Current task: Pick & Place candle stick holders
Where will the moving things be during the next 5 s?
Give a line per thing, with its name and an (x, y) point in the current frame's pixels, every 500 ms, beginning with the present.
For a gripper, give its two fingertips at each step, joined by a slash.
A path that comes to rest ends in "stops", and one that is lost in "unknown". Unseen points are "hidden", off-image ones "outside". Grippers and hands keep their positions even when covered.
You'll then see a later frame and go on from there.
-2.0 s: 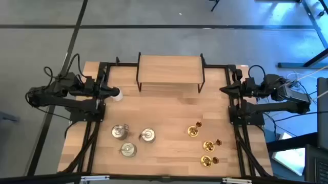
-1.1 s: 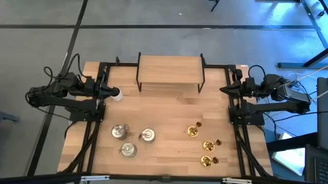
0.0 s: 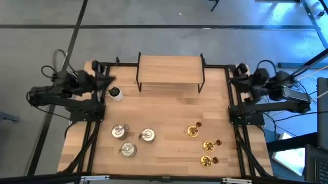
robot's left gripper: (116, 74)/(116, 74) (100, 44)/(100, 44) (106, 51)/(106, 51) (128, 74)/(128, 74) (138, 94)/(138, 94) (139, 97)/(139, 97) (140, 96)/(140, 96) (144, 101)/(144, 101) (149, 100)/(149, 100) (154, 103)/(154, 103) (160, 110)/(160, 110)
robot's right gripper: (230, 78)/(230, 78) (237, 71)/(237, 71) (220, 75)/(220, 75) (213, 79)/(213, 78) (208, 97)/(208, 97) (209, 122)/(209, 122) (201, 111)/(198, 107) (207, 118)/(211, 112) (208, 129)/(213, 125) (206, 130)/(211, 126) (203, 134)/(208, 130)

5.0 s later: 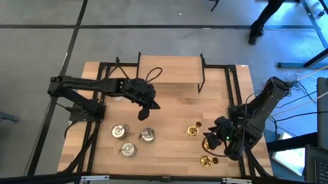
robot's left gripper: (160, 110)/(160, 110) (170, 118)/(170, 118) (173, 120)/(173, 120) (173, 120)/(173, 120) (173, 118)/(173, 118) (173, 118)/(173, 118) (174, 114)/(174, 114) stops
robot's right gripper: (203, 134)/(208, 130) (202, 134)/(207, 129) (199, 130)/(204, 125) (197, 128)/(203, 124) (195, 129)/(200, 125) (194, 128)/(199, 124) (192, 129)/(198, 125) (191, 130)/(196, 127) (192, 129)/(195, 126) stops

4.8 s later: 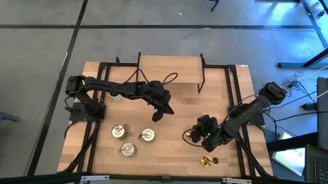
tall gold candlestick holder: (194, 128) (188, 122) (176, 102) (177, 90) (177, 83) (177, 82) (176, 81) (175, 79) (173, 74) (165, 60) (155, 47)
robot's left gripper: (174, 114)/(174, 114) (172, 97)/(172, 97) (162, 78)/(162, 78) (163, 91)/(163, 91) (171, 82)/(171, 86) (177, 83)/(178, 88) (177, 78)/(177, 83) (177, 81)/(177, 81) (176, 78)/(176, 79) (164, 57)/(165, 58) (156, 48)/(156, 48)
robot's right gripper: (193, 127)/(194, 126) (187, 120)/(187, 120) (175, 97)/(176, 96) (176, 77)/(177, 77) (175, 77)/(176, 76) (175, 76)/(176, 75) (174, 75)/(174, 74) (174, 73)/(175, 72) (172, 75)/(174, 73) (170, 83)/(174, 77) (174, 85)/(179, 79)

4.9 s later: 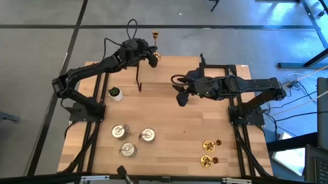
tall gold candlestick holder: (156, 47) (153, 48) (150, 50) (148, 51) stops
robot's left gripper: (157, 47)/(157, 47) (150, 52)/(150, 52) (152, 52)/(152, 52) (150, 51)/(150, 52) (150, 53)/(150, 53) (149, 52)/(151, 54) (143, 53)/(146, 56) (145, 87)/(144, 89) (138, 120)/(137, 122) (126, 130)/(127, 132) (108, 135)/(110, 138)
robot's right gripper: (173, 86)/(178, 80) (175, 83)/(180, 77) (175, 82)/(180, 76) (175, 82)/(180, 76) (175, 82)/(180, 76) (175, 82)/(180, 76) (175, 82)/(180, 76) (174, 89)/(178, 83) (175, 97)/(179, 91) stops

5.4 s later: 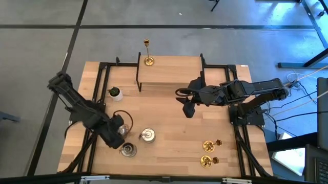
round silver candle holder: (120, 132) (120, 132) (120, 132) hidden hidden hidden hidden hidden hidden hidden (149, 109)
robot's left gripper: (114, 130)/(119, 137) (113, 128)/(121, 138) (111, 131)/(122, 138) (114, 129)/(124, 136) (114, 129)/(123, 137) (116, 130)/(124, 138) (118, 127)/(126, 135) (125, 116)/(133, 124) (134, 109)/(141, 116) (139, 108)/(145, 117) (145, 109)/(151, 118)

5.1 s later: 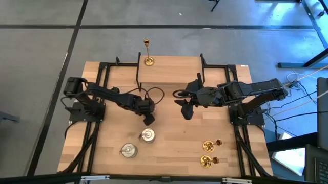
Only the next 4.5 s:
robot's left gripper: (146, 110)/(152, 118) (146, 109)/(152, 118) (146, 110)/(153, 119) (149, 109)/(155, 118) (149, 106)/(154, 115) (148, 105)/(153, 115) (147, 106)/(153, 116) (146, 106)/(152, 116) (150, 103)/(156, 113) (156, 96)/(161, 108)

